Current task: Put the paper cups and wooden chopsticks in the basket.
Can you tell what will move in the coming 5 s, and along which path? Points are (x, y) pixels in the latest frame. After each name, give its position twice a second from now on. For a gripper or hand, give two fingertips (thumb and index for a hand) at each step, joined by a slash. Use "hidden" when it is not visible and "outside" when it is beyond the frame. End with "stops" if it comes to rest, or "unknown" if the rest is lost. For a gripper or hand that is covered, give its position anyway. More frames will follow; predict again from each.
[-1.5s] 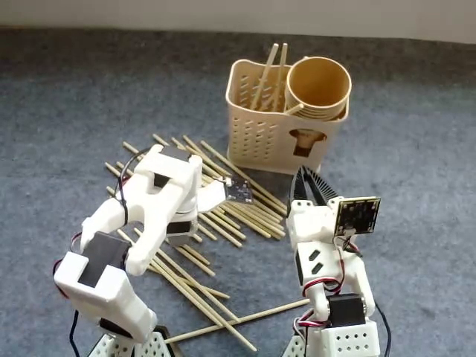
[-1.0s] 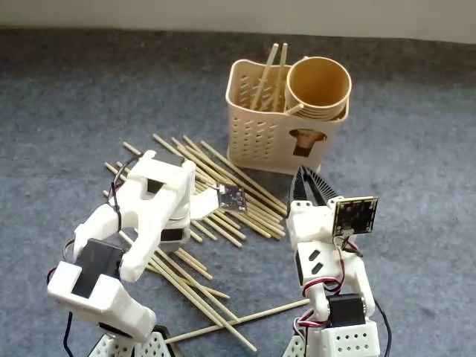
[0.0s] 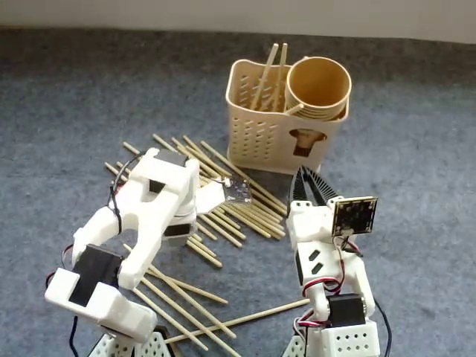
wooden chopstick: (168, 228) (167, 233) (167, 238) (167, 240) (167, 239) (168, 237) (176, 230) (166, 213) (173, 155) (202, 76) (244, 39)
wooden chopstick: (153, 202) (153, 202) (153, 202) (153, 202) (153, 202) (153, 202) (166, 205) stops
wooden chopstick: (163, 220) (163, 220) (163, 220) (163, 220) (163, 220) (164, 218) (156, 204) stops
left gripper: (171, 235)/(173, 225) (170, 243)/(173, 230) (169, 251)/(173, 235) (170, 255)/(174, 237) (174, 252)/(176, 237) (180, 248)/(181, 242) (182, 234)/(183, 228) (179, 214)/(179, 209) (183, 154)/(180, 150) (206, 59)/(201, 56) (251, 8)/(246, 7)

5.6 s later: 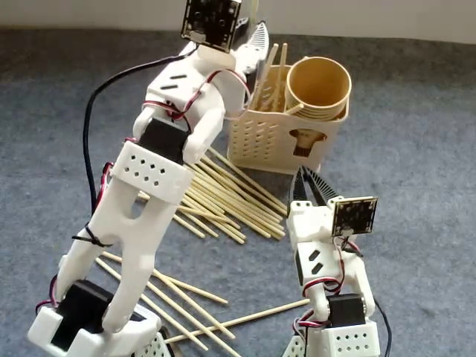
wooden chopstick: (251, 48) (262, 79) (264, 86) stops
wooden chopstick: (167, 204) (167, 204) (167, 204) (167, 204) (167, 204) (167, 204) (168, 203) (169, 198) (170, 192) (173, 176) (181, 118)
left gripper: (263, 22)/(248, 18) (250, 69)/(227, 62) (203, 140)/(186, 125) (170, 199)/(164, 180) (169, 211)/(166, 192) (174, 212)/(173, 195) (178, 211)/(178, 196) (178, 203)/(178, 191) (177, 195)/(177, 187) (179, 173)/(177, 168) (186, 94)/(183, 92)

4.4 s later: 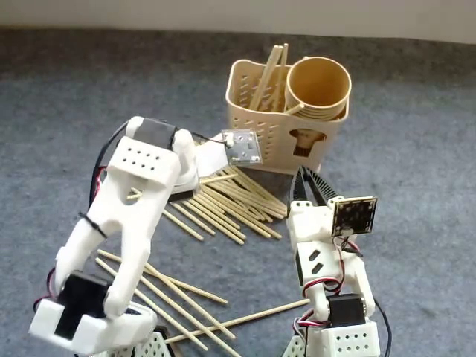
wooden chopstick: (171, 188) (180, 130) (188, 71) (227, 35) (247, 45) (243, 68) (237, 84) stops
left gripper: (177, 189)/(176, 184) (185, 110)/(182, 107) (193, 31)/(188, 30) (227, 0)/(222, 0) (254, 11)/(245, 10) (222, 47)/(201, 44) (146, 93)/(118, 91) (83, 141)/(61, 143) (120, 198)/(104, 190) (151, 256)/(144, 239) (162, 283)/(163, 261)

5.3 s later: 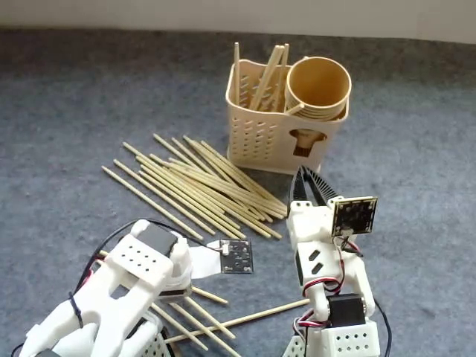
wooden chopstick: (179, 291) (174, 280) (168, 266) (162, 245) (162, 230) (171, 188) (184, 115) (211, 63) (243, 35) (255, 44) (255, 64)
wooden chopstick: (163, 277) (164, 274) (163, 267) (158, 246) (159, 231) (168, 190) (181, 117) (209, 65) (241, 38) (253, 47) (252, 65)
wooden chopstick: (151, 304) (151, 311) (150, 317) stops
left gripper: (167, 289)/(170, 266) (167, 281)/(168, 267) (166, 270)/(165, 263) (162, 249)/(160, 242) (163, 233)/(160, 227) (173, 190)/(168, 186) (188, 116)/(180, 113) (216, 58)/(207, 56) (250, 22)/(239, 20) (265, 30)/(246, 26) (222, 62)/(194, 59)

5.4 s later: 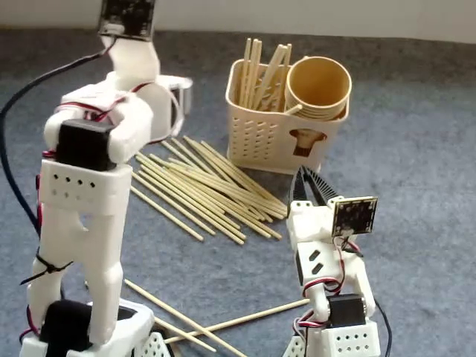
wooden chopstick: (187, 320) (187, 320) (187, 320) (187, 320) (187, 320) (187, 320) (187, 320) (189, 298) (191, 283) stops
wooden chopstick: (150, 317) (150, 317) (150, 317) (150, 317) (150, 317) (150, 317) (150, 317) (157, 290) (161, 263) stops
wooden chopstick: (237, 321) (237, 321) (237, 321) (237, 321) (237, 321) (237, 321) (237, 321) (235, 303) (233, 288) stops
left gripper: (176, 93)/(141, 91) (120, 138)/(100, 138) (119, 177)/(110, 177) (125, 199)/(119, 199) (130, 211)/(125, 211) (132, 247)/(127, 247) (132, 269)/(127, 269) stops
right gripper: (300, 167)/(305, 166) (300, 167)/(305, 166) (300, 167)/(305, 166) (300, 167)/(305, 166) (300, 167)/(305, 166) (300, 180)/(304, 179) (300, 188)/(305, 187) (300, 187)/(305, 187) (302, 184)/(307, 183) (285, 181)/(290, 179) (235, 192)/(239, 189)
human hand: outside outside outside outside outside outside (196, 350)/(189, 333) (192, 307)/(182, 283) (165, 334)/(164, 308) outside outside

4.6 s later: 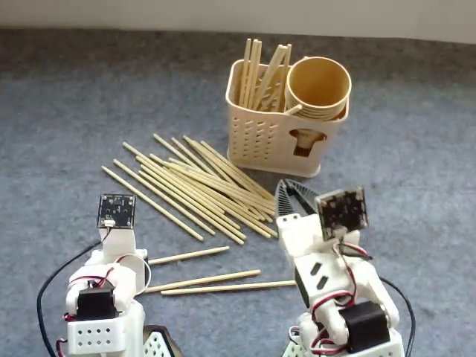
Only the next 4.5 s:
right gripper: (281, 180)/(286, 178) (223, 195)/(228, 192) (220, 199)/(228, 192) (216, 199)/(229, 188) (215, 204)/(228, 192) (217, 209)/(228, 197) (218, 210)/(228, 199) (219, 205)/(229, 193) (211, 214)/(223, 201) (207, 221)/(217, 210)

